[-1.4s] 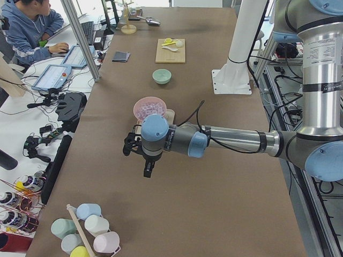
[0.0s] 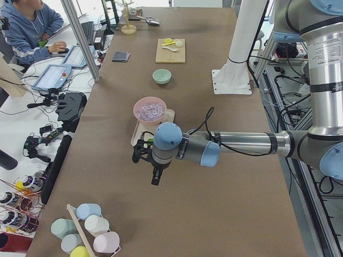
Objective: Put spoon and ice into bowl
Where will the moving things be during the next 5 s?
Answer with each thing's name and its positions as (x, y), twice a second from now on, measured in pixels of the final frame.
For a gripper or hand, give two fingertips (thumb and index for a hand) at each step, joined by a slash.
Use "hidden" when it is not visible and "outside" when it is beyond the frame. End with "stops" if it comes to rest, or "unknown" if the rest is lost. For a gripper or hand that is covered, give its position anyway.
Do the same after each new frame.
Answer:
white spoon: (170, 49) (170, 49) (170, 49) (170, 49) (170, 49) (170, 49) (170, 49) (170, 49) (170, 49) (168, 52) (165, 56)
person's hand: (63, 45)/(67, 47) (62, 44)/(66, 46) (61, 42)/(64, 44) (60, 41)/(64, 42) (59, 41)/(64, 40) (59, 40)/(64, 38) (59, 40)/(64, 38) (60, 41)/(64, 41) stops
robot's left gripper: (155, 180)/(160, 161) (156, 180)/(161, 161) (156, 180)/(161, 161) (153, 173)/(158, 155) (148, 161)/(152, 143) (144, 146)/(147, 129) (142, 128)/(143, 112) (142, 125)/(143, 109) (142, 125)/(143, 109) (142, 124)/(143, 109) (143, 116)/(143, 102)
robot's right gripper: (170, 2)/outside (171, 4)/outside (170, 5)/(168, 1) (169, 12)/(168, 8) (165, 25)/(165, 21) (166, 38)/(167, 35) (170, 47)/(171, 44) (170, 49)/(170, 46) (169, 49)/(169, 47) (169, 48)/(169, 48) (162, 50)/(162, 50)

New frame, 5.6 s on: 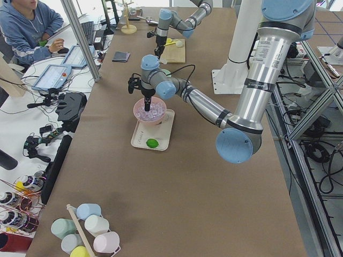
person's hand: (61, 42)/(64, 42) (60, 41)/(64, 41) (60, 41)/(64, 41) (60, 41)/(63, 41) (59, 41)/(63, 41) (59, 42)/(63, 41) (59, 41)/(62, 41) (58, 40)/(62, 40) (45, 28)/(46, 27) (27, 12)/(25, 9) (18, 8)/(15, 3)
robot's left gripper: (147, 110)/(148, 98) (150, 108)/(152, 97) (152, 110)/(154, 99) (151, 110)/(154, 100) (151, 110)/(154, 103) (151, 113)/(154, 106) stops
robot's right gripper: (158, 60)/(158, 60) (157, 66)/(157, 66) (158, 69)/(159, 69) (155, 66)/(160, 64) (156, 58)/(161, 56) (157, 51)/(162, 48) (157, 42)/(162, 40) (159, 33)/(163, 31) (159, 27)/(163, 25) (160, 24)/(164, 22) (160, 22)/(163, 20)

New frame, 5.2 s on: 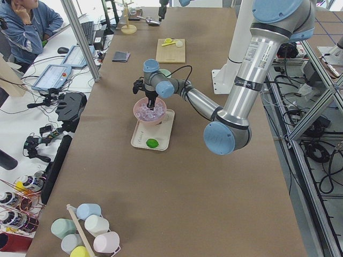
clear ice cube: (151, 109) (154, 95) (156, 81) (158, 70) hidden hidden hidden hidden hidden hidden hidden
person's hand: (16, 7)/(12, 2) (16, 7)/(12, 2) (16, 7)/(12, 2) (16, 6)/(12, 2) (16, 7)/(12, 3) (15, 7)/(11, 3) (15, 7)/(11, 3) (15, 7)/(11, 3) (17, 9)/(14, 5) (27, 18)/(26, 18) (37, 27)/(39, 31)
robot's left gripper: (152, 110)/(153, 108) (150, 98)/(150, 95) (155, 78)/(155, 75) (158, 70)/(158, 68) (160, 74)/(161, 71) (154, 84)/(156, 75) (136, 110)/(143, 100) (131, 144)/(142, 131) (140, 175)/(149, 158) (148, 191)/(155, 172) (142, 186)/(151, 168)
robot's right gripper: (161, 21)/(164, 19) (164, 16)/(166, 13) (171, 13)/(171, 9) (174, 8)/(174, 4) (175, 7)/(175, 3) (175, 7)/(174, 3) (174, 6)/(173, 2) (172, 4)/outside (172, 2)/outside stops

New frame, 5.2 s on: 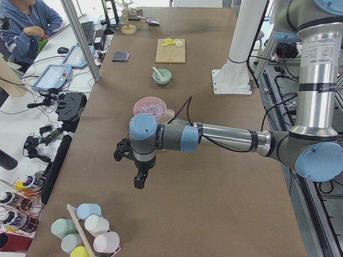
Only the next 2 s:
person's hand: (40, 31)/(43, 35) (40, 36)/(44, 40) (41, 41)/(45, 44) stops

